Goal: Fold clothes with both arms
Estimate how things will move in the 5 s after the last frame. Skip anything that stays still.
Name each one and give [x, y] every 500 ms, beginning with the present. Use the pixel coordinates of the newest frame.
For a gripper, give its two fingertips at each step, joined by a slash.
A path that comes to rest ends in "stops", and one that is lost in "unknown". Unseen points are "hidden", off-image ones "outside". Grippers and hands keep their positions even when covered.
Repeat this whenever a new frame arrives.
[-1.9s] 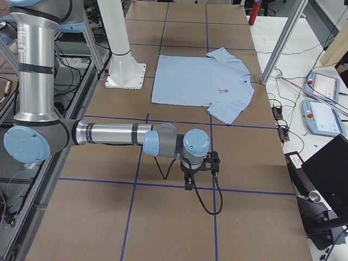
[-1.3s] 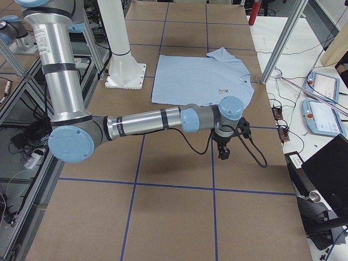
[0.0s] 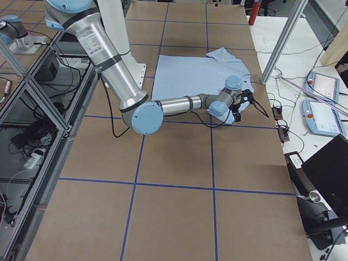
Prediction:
robot's left gripper: [219, 3]/[216, 7] [219, 3]/[216, 7] [219, 3]/[216, 7] [219, 3]/[216, 8] [219, 3]/[216, 7] [218, 4]/[215, 8] [218, 4]/[215, 8] [221, 5]/[218, 9] [226, 21]/[225, 26] [225, 36]/[226, 41] [222, 43]/[223, 48]
robot's right gripper: [231, 109]/[236, 121] [228, 115]/[233, 126] [225, 117]/[229, 127] [226, 120]/[228, 125] [228, 118]/[228, 118] [224, 98]/[224, 99] [233, 86]/[233, 86] [232, 82]/[236, 88] [226, 73]/[228, 82] [222, 74]/[224, 84] [222, 75]/[224, 86]

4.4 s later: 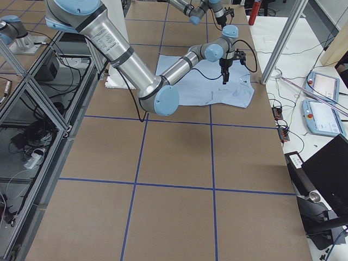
robot's left gripper: [226, 34]/[226, 39] [222, 43]/[223, 48] [223, 44]/[224, 49] [223, 47]/[223, 51] [223, 48]/[223, 51] [223, 50]/[223, 50] [223, 54]/[223, 54] [223, 66]/[223, 66] [225, 68]/[225, 68] [227, 68]/[227, 68] [228, 68]/[229, 68]
robot's right gripper: [222, 74]/[224, 84] [222, 75]/[224, 85] [222, 77]/[224, 87] [222, 79]/[223, 89] [222, 80]/[223, 90] [222, 81]/[223, 91] [221, 82]/[223, 92] [221, 85]/[223, 95] stops

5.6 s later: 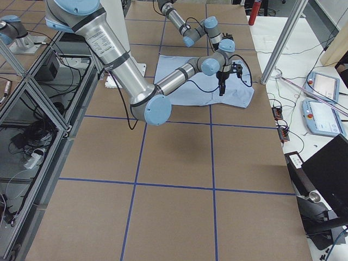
robot's left gripper: [223, 62]/[226, 66] [210, 48]/[211, 53] [201, 36]/[201, 40] [200, 35]/[200, 39] [200, 35]/[200, 39] [200, 35]/[200, 39] [200, 35]/[200, 39] [200, 35]/[200, 40] [188, 38]/[189, 43] [164, 49]/[166, 54] [160, 54]/[162, 59]
robot's right gripper: [219, 85]/[220, 96] [197, 85]/[197, 95] [170, 91]/[169, 102] [160, 94]/[159, 105] [157, 95]/[156, 105] [155, 96]/[154, 104] [154, 100]/[153, 103] [154, 101]/[154, 101] [157, 97]/[157, 97] [159, 93]/[159, 94] [159, 93]/[159, 93]

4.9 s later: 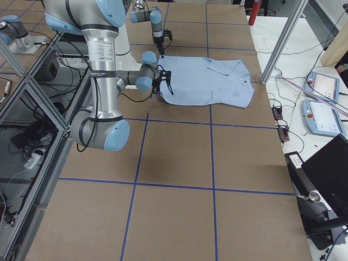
light blue T-shirt: [203, 82] [203, 82] [203, 82] [203, 81] [202, 80] [198, 80] [192, 80] [192, 79] [197, 79] [202, 79] [205, 79]
robot's left gripper: [160, 53]/[162, 58] [161, 55]/[162, 60] [161, 56]/[162, 59] [161, 57]/[161, 58] [160, 54]/[160, 54] [152, 46]/[152, 46] [147, 44]/[147, 44] [160, 42]/[160, 42] [179, 44]/[179, 44] [201, 45]/[201, 45] [213, 48]/[213, 48]
robot's right gripper: [159, 93]/[159, 93] [160, 93]/[160, 93] [160, 93]/[160, 93] [160, 94]/[160, 94] [158, 94]/[158, 94] [142, 92]/[142, 92] [137, 91]/[137, 91] [160, 87]/[160, 88] [183, 86]/[183, 87] [202, 87]/[202, 88] [219, 89]/[219, 89]

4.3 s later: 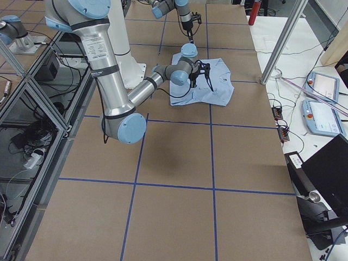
light blue T-shirt: [200, 79] [204, 79] [207, 79] [208, 79] [208, 80] [208, 80] [208, 80] [208, 80] [208, 80] [208, 80] [202, 83]
robot's left gripper: [192, 44]/[192, 44] [209, 47]/[209, 47] [216, 48]/[216, 49] [218, 50]/[218, 50] [220, 53]/[220, 53] [221, 53]/[221, 53] [219, 49]/[222, 55] stops
robot's right gripper: [194, 86]/[194, 86] [212, 88]/[212, 88] [225, 92]/[225, 92] [229, 93]/[229, 93] [229, 93]/[229, 93] [229, 93]/[229, 96] [223, 87]/[221, 98] [198, 91]/[197, 102] [190, 96]/[189, 106] [188, 101]/[188, 102] [175, 101]/[175, 101]

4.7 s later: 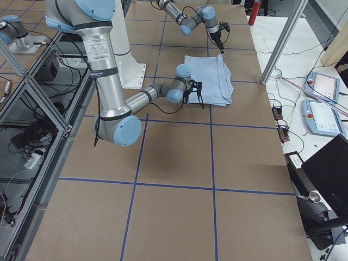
light blue T-shirt: [208, 80] [196, 85] [185, 89] [175, 93] [175, 93] [175, 93] [175, 93] [175, 93] [175, 93] [175, 93] [178, 90]
robot's left gripper: [218, 48]/[222, 54] [218, 47]/[222, 53] [217, 49]/[220, 54] [211, 50]/[214, 55] [188, 57]/[193, 61] [177, 61]/[182, 65] [175, 61]/[179, 65] [174, 63]/[177, 66] [173, 64]/[176, 67] [175, 66]/[175, 66] [184, 62]/[184, 62]
robot's right gripper: [186, 101]/[186, 101] [161, 102]/[161, 102] [132, 100]/[131, 102] [134, 87]/[133, 98] [159, 78]/[157, 90] [165, 76]/[163, 89] stops

